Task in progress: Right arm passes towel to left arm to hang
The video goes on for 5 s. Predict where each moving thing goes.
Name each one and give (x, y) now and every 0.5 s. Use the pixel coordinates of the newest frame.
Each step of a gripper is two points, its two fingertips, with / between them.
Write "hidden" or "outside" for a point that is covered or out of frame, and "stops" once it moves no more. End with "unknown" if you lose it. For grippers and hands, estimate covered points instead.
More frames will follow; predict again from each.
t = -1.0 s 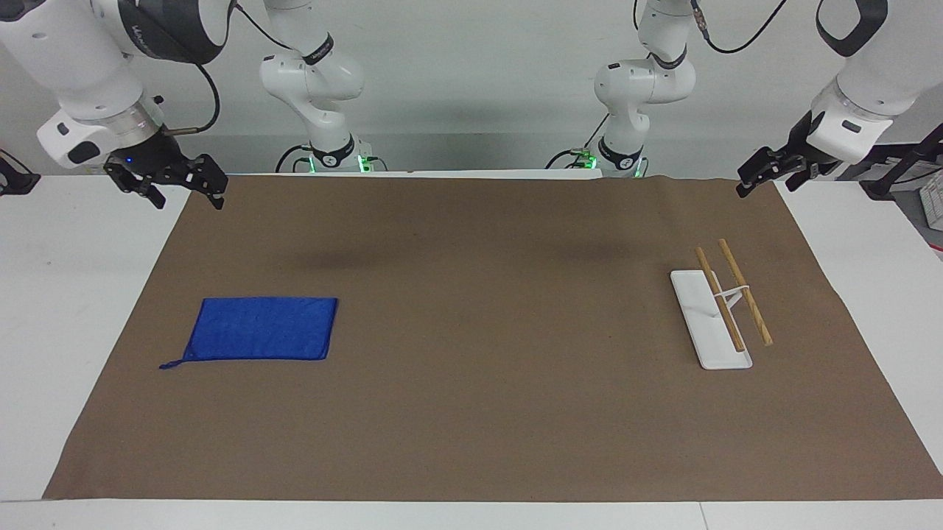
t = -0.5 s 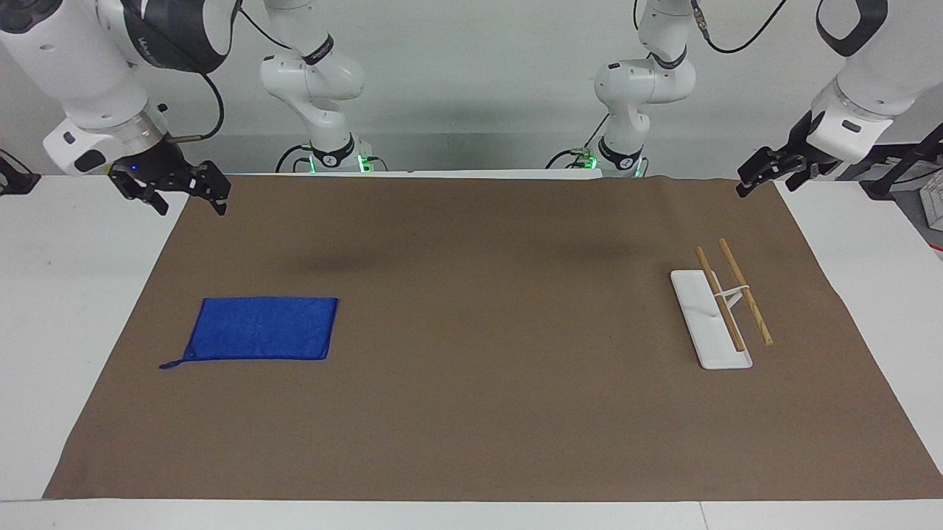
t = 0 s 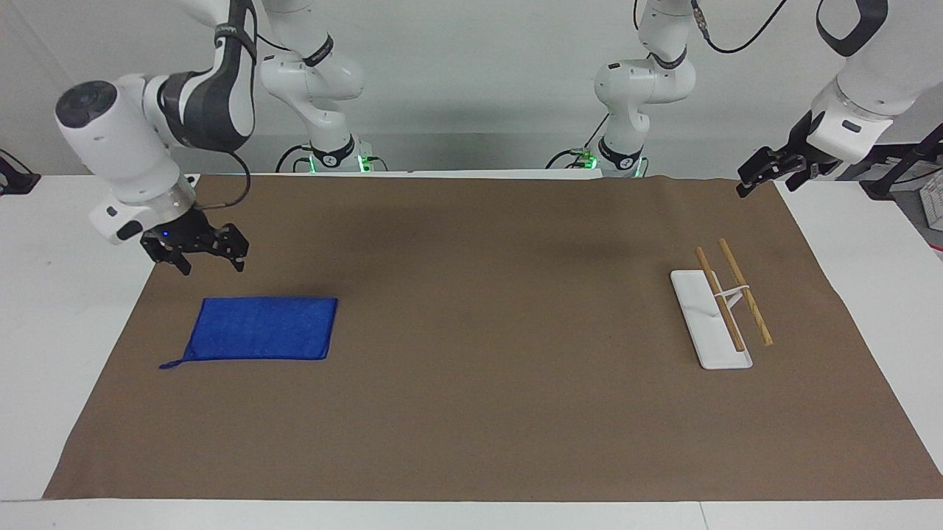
blue towel: (261, 328) (261, 328) (261, 328) (265, 330) (278, 320) (337, 292) (463, 254) (545, 237) (570, 230) stops
robot's left gripper: (744, 192)/(790, 186) (744, 192)/(790, 186) (744, 192)/(790, 186) (744, 192)/(790, 186) (744, 192)/(790, 186) (744, 192)/(790, 186) (736, 200)/(778, 187) (665, 224)/(682, 198) (634, 236)/(626, 201) (617, 245)/(600, 212) (601, 250)/(592, 233)
robot's right gripper: (196, 283)/(244, 279) (208, 330)/(252, 320) (219, 334)/(260, 326) (237, 332)/(250, 330) (242, 320)/(244, 319) (330, 270)/(332, 271) (454, 239)/(456, 240) (533, 223)/(535, 225) (557, 216)/(558, 218) stops

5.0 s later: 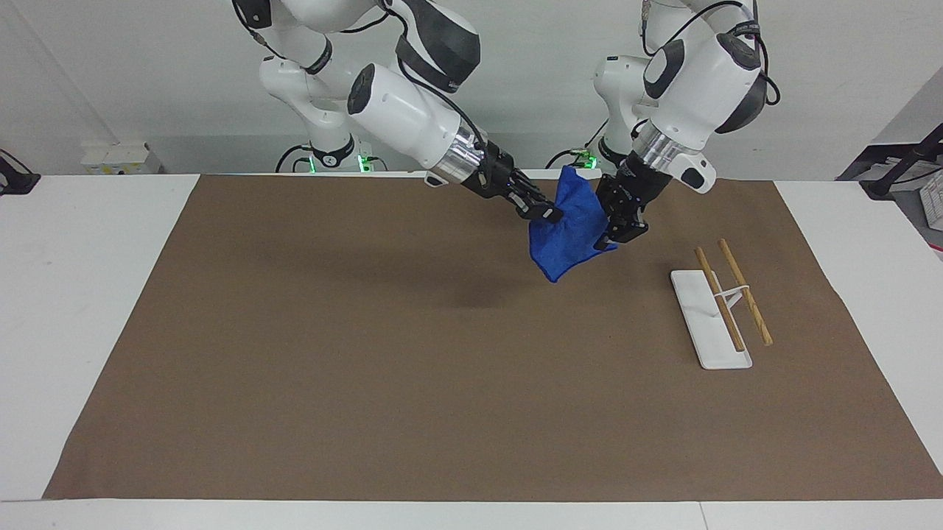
blue towel: (570, 230) (572, 230) (582, 242) (615, 269) (661, 280) (709, 284) (746, 288) (757, 290) (749, 294) (730, 305) (725, 308)
robot's left gripper: (601, 250)/(592, 232) (596, 243)/(596, 242) (597, 243)/(597, 242) (620, 252)/(620, 251) (679, 262)/(678, 261) (730, 266)/(730, 265) (784, 276)/(784, 275) (804, 274)/(804, 273) (796, 276)/(796, 275) (782, 278)/(781, 273) (808, 275)/(804, 248)
robot's right gripper: (558, 216)/(559, 217) (558, 215)/(559, 217) (551, 211)/(560, 225) (498, 228)/(531, 241) (386, 262)/(432, 266) (217, 241)/(271, 242) (178, 220)/(232, 219) stops

